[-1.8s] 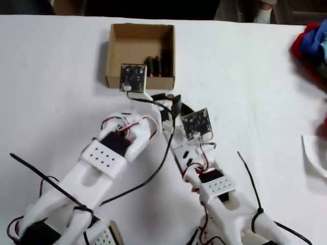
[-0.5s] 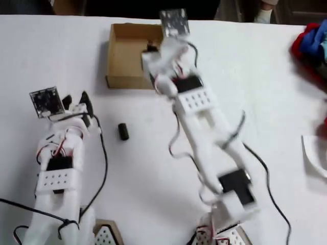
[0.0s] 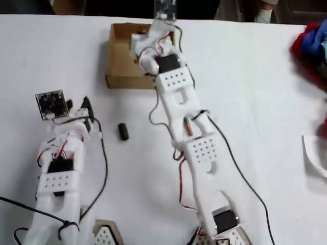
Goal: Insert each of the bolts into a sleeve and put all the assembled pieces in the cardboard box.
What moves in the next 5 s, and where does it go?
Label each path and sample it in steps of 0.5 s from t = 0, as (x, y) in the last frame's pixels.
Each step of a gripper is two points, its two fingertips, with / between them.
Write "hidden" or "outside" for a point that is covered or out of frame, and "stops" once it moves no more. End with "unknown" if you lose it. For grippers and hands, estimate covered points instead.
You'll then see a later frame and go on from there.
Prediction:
copper-coloured bolt: hidden (146, 57) (144, 60) hidden hidden hidden (124, 74) stops
black sleeve: hidden hidden (143, 58) hidden hidden hidden (123, 73) stops
left gripper: (71, 100)/(86, 97) (71, 100)/(86, 97) (75, 100)/(90, 98) (76, 101)/(91, 98) (73, 101)/(88, 98) (68, 102)/(82, 99) (62, 103)/(77, 99) (53, 104)/(68, 100) (41, 105)/(56, 101) (29, 106)/(44, 102) (25, 106)/(40, 102)
right gripper: (144, 51)/(153, 48) (142, 59)/(151, 56) (140, 61)/(149, 59) (139, 61)/(152, 58) (142, 66)/(157, 63) (146, 76)/(160, 72) (150, 85)/(164, 82) (145, 99)/(158, 95) (133, 115)/(146, 110) (122, 131)/(134, 125) (115, 138)/(128, 130)

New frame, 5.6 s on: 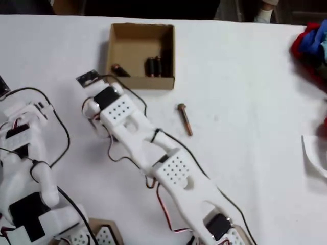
copper-coloured bolt: (185, 119) (185, 119) (185, 119) (185, 119) (185, 119) (185, 119) (185, 119) (185, 119) (185, 119) (175, 109) (157, 91)
black sleeve: hidden (121, 133) (122, 133) (132, 126) (145, 117) hidden hidden hidden hidden hidden hidden
left gripper: (25, 106)/(40, 102) (25, 106)/(40, 102) (25, 106)/(40, 102) (26, 106)/(41, 102) (56, 103)/(71, 101) (129, 95)/(143, 99) (160, 106)/(174, 109) (173, 109)/(186, 110) (177, 110)/(187, 109) (169, 100)/(177, 99) (152, 82)/(160, 81)
right gripper: (112, 137)/(124, 129) (117, 136)/(128, 129) (117, 135)/(127, 130) (127, 128)/(137, 124) (169, 107)/(178, 104) (239, 76)/(249, 76) (253, 58)/(263, 59) (254, 55)/(264, 56) stops

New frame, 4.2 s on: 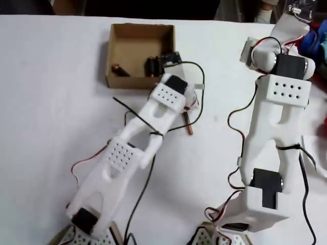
copper-coloured bolt: (185, 119) (168, 102) (150, 84) (168, 76) (142, 75) (124, 61) (132, 54) (156, 54) (184, 59) (183, 62) (183, 65)
left gripper: (179, 111)/(187, 110) (162, 93)/(170, 92) (145, 75)/(153, 74) (165, 64)/(172, 64) (137, 61)/(146, 61) (117, 50)/(127, 50) (122, 42)/(132, 40) (148, 42)/(157, 42) (180, 52)/(190, 54) (179, 55)/(189, 56) (178, 58)/(189, 59)
right gripper: (254, 55)/(265, 57) (254, 55)/(265, 57) (254, 55)/(265, 57) (254, 55)/(265, 57) (244, 56)/(254, 57) (218, 71)/(228, 71) (197, 80)/(209, 80) (181, 87)/(193, 86) (175, 88)/(187, 87) stops

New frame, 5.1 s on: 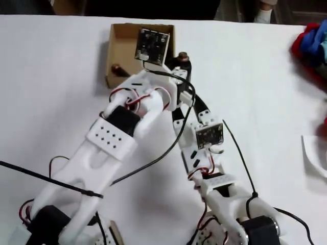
copper-coloured bolt: (182, 65) (184, 75) (186, 84) (181, 75) (174, 65) (157, 55) (141, 56) (136, 58) (134, 59) (137, 64) (139, 65)
black sleeve: hidden hidden (186, 88) (181, 77) (177, 69) hidden (137, 58) (135, 57) (134, 57) (137, 62) (139, 64)
left gripper: (178, 58)/(189, 60) (180, 69)/(190, 71) (181, 80)/(192, 82) (132, 72)/(148, 73) (92, 70)/(112, 69) (87, 88)/(106, 86) (85, 99)/(103, 97) stops
right gripper: (177, 89)/(190, 87) (179, 89)/(191, 88) (181, 89)/(192, 88) (176, 79)/(187, 78) (168, 69)/(179, 67) (152, 58)/(162, 55) (136, 57)/(145, 54) (131, 59)/(140, 56) (129, 60)/(139, 57) (132, 64)/(142, 62) (135, 65)/(144, 63)

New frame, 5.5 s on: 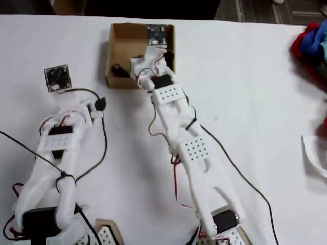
left gripper: (87, 101)/(104, 99) (87, 101)/(104, 99) (86, 97)/(104, 96) (85, 132)/(106, 130) (89, 149)/(110, 147) (93, 167)/(114, 165) (94, 167)/(115, 165) (96, 169)/(117, 169) (97, 170)/(118, 169) (103, 171)/(124, 172) (106, 172)/(127, 173)
right gripper: (135, 65)/(150, 62) (144, 58)/(158, 56) (173, 53)/(188, 52) (190, 30)/(208, 24) (201, 92)/(214, 90) (213, 155)/(220, 156) (226, 151)/(232, 149) (209, 163)/(215, 161) (205, 169)/(211, 167) stops

